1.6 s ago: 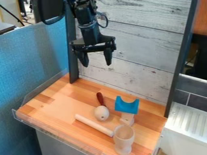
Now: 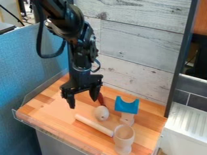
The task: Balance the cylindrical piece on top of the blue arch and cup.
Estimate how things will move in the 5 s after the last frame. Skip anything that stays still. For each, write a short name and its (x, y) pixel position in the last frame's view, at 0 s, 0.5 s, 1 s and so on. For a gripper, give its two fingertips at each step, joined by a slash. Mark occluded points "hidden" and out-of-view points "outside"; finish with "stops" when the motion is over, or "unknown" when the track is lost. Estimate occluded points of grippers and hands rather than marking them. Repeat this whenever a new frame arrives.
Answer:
wooden cylinder: (94, 125) (94, 125) (94, 125) (94, 126) (91, 127) (90, 124) (93, 114) (97, 110) (103, 113) (109, 112) (115, 106)
black robot gripper: (72, 108)/(94, 101) (76, 122)/(96, 113) (77, 131)/(97, 121) (82, 134)/(101, 125) (87, 136)/(100, 130) (90, 132)/(98, 129) (92, 124)/(101, 120) (96, 120)/(106, 116) (101, 122)/(110, 120) (105, 121)/(115, 120) (110, 115)/(120, 116)

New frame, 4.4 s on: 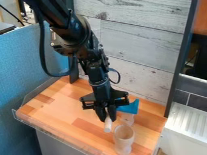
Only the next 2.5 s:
wooden cylinder: (108, 113) (114, 107) (118, 106) (122, 105) (126, 105) (127, 105)
black robot gripper: (103, 122)/(114, 121) (109, 116)/(119, 116) (112, 114)/(122, 115) (115, 113)/(125, 114) (119, 114)/(128, 114) (121, 114)/(130, 114)

